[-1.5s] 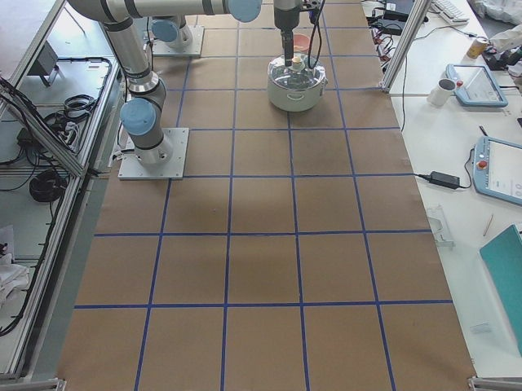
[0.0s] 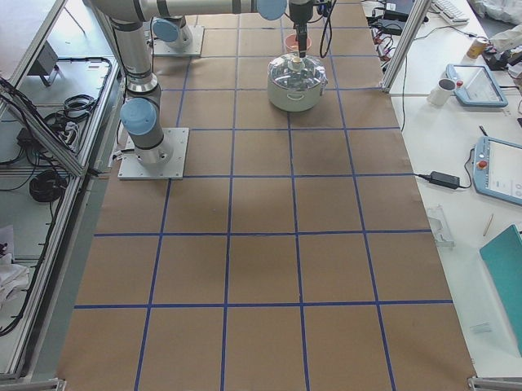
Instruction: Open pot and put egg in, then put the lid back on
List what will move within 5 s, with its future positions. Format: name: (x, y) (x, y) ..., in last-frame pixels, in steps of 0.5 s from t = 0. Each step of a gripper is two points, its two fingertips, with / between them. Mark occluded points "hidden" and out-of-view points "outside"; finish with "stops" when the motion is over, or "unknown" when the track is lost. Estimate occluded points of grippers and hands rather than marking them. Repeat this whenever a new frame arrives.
glass pot lid: (297, 71) (297, 71) (297, 71) (297, 71) (297, 70) (298, 73) (301, 85) (303, 97) (303, 105) (301, 108) (300, 112)
robot's left gripper: (292, 27)/(295, 38) (292, 33)/(294, 44) (293, 34)/(294, 45) (292, 36)/(294, 47) (292, 38)/(293, 49) (293, 38)/(294, 49) (293, 41)/(294, 51) (293, 43)/(294, 51) (294, 42)/(295, 47) (298, 28)/(299, 33) (300, 32)/(300, 37)
robot's right gripper: (302, 41)/(302, 57) (302, 41)/(302, 56) (301, 54)/(299, 68) (301, 56)/(299, 70) (300, 61)/(299, 68) (302, 55)/(301, 63) (307, 56)/(307, 65) (311, 77)/(313, 87) (308, 94)/(311, 104) (305, 98)/(308, 108) (305, 99)/(308, 109)

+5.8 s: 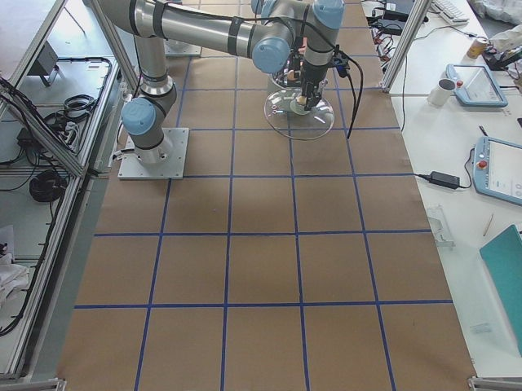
glass pot lid: (299, 113) (299, 112) (299, 111) (299, 111) (300, 99) (301, 86) (301, 77) (302, 68) (301, 65) (299, 66) (297, 67)
robot's left gripper: (294, 72)/(295, 76) (291, 77)/(293, 82) (290, 75)/(293, 82) (290, 67)/(295, 76) (280, 40)/(285, 49) (276, 6)/(280, 16) outside/(282, 1) outside stops
robot's right gripper: (304, 99)/(308, 109) (305, 98)/(308, 108) (304, 97)/(307, 108) (304, 96)/(307, 106) (304, 90)/(305, 100) (308, 70)/(309, 79) (310, 56)/(310, 64) (308, 53)/(307, 61) (302, 54)/(301, 61) stops

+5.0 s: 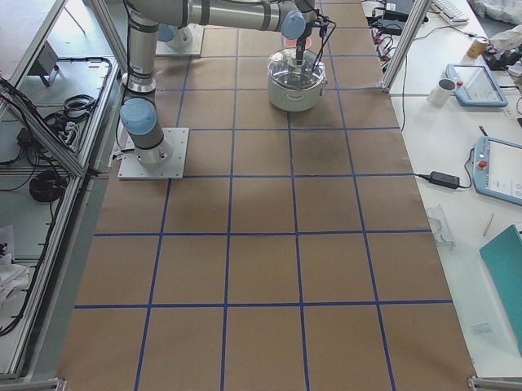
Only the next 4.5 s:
robot's right gripper: (301, 56)/(299, 64) (301, 57)/(299, 64) (300, 59)/(298, 66) (301, 58)/(300, 66) (300, 60)/(299, 67) (306, 52)/(304, 66) (309, 50)/(309, 66) (284, 39)/(286, 55) (279, 35)/(283, 51) (277, 38)/(282, 54)

